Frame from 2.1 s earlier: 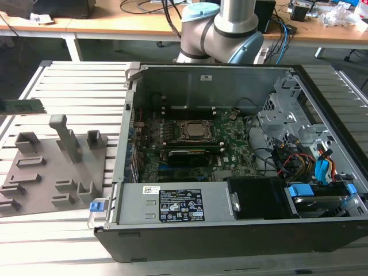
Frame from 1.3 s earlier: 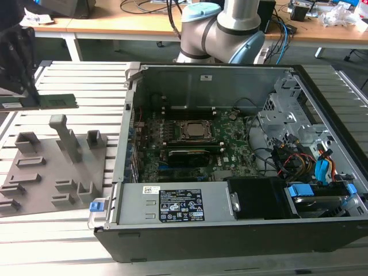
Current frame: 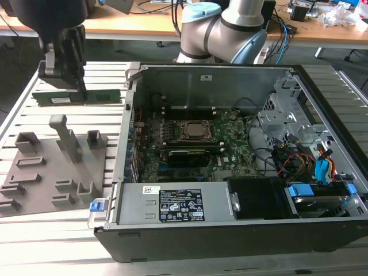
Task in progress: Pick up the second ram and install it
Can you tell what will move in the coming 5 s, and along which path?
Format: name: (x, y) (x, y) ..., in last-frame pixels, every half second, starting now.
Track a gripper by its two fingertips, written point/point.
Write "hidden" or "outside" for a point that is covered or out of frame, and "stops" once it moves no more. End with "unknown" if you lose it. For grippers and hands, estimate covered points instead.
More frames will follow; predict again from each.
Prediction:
green RAM stick: (77, 98) (94, 96) (110, 94) (125, 92) (139, 90) (154, 88) (166, 87) (174, 88) (183, 88) (191, 90) (201, 91)
robot gripper: (78, 101)/(79, 97) (94, 99)/(96, 95) (110, 97)/(111, 94) (125, 95)/(126, 91) (140, 93)/(141, 89) (155, 91)/(156, 87) (168, 90)/(168, 87) (176, 91)/(176, 88) (185, 92)/(185, 88) (193, 93)/(193, 90) (203, 95)/(203, 91)

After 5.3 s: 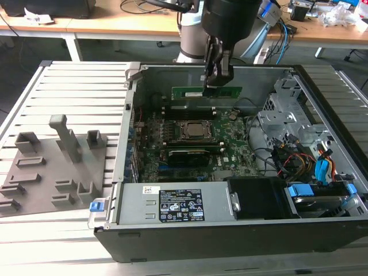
green RAM stick: (206, 93) (207, 97) (206, 99) (206, 99) (206, 101) (206, 103) (206, 105) (205, 108) (205, 111) (205, 114) (204, 116)
robot gripper: (209, 96)/(209, 93) (209, 100)/(209, 97) (209, 102)/(209, 99) (209, 102)/(209, 99) (208, 104)/(208, 101) (208, 106)/(208, 103) (208, 108)/(208, 105) (208, 110)/(208, 107) (207, 114)/(207, 110) (207, 117)/(207, 113) (206, 119)/(206, 115)

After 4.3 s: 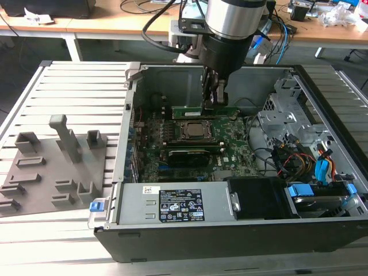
green RAM stick: (205, 113) (204, 115) (204, 117) (204, 119) (203, 120) (203, 123) (203, 125) (202, 128) stops
robot gripper: (207, 116)/(207, 112) (206, 118)/(206, 114) (206, 120)/(206, 117) (206, 122)/(206, 118) (205, 123)/(205, 120) (205, 125)/(205, 122) (205, 127)/(205, 124) (204, 130)/(204, 126) stops

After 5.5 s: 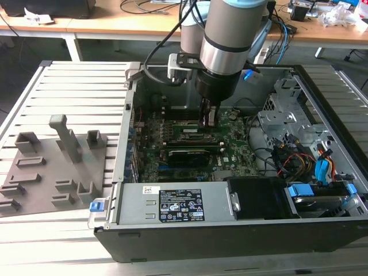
green RAM stick: (201, 130) (199, 132) (197, 134) (196, 136) (194, 138) (193, 140) (192, 142) (192, 142) stops
robot gripper: (202, 132)/(202, 129) (200, 134)/(200, 131) (198, 137)/(198, 133) (197, 139)/(197, 135) (196, 141)/(196, 138) (195, 143)/(195, 140) (194, 145)/(194, 142) (194, 144)/(194, 141) stops

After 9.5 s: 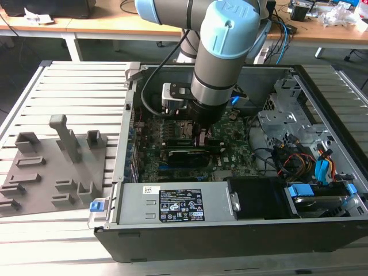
robot gripper: (195, 145)/(195, 141) (195, 145)/(195, 139) (196, 142)/(196, 135) (197, 135)/(197, 128) (197, 130)/(197, 123) (197, 129)/(197, 124) (200, 130)/(200, 127) (205, 132)/(205, 130) (213, 135)/(213, 134) (214, 137)/(214, 136) (212, 139)/(212, 137)

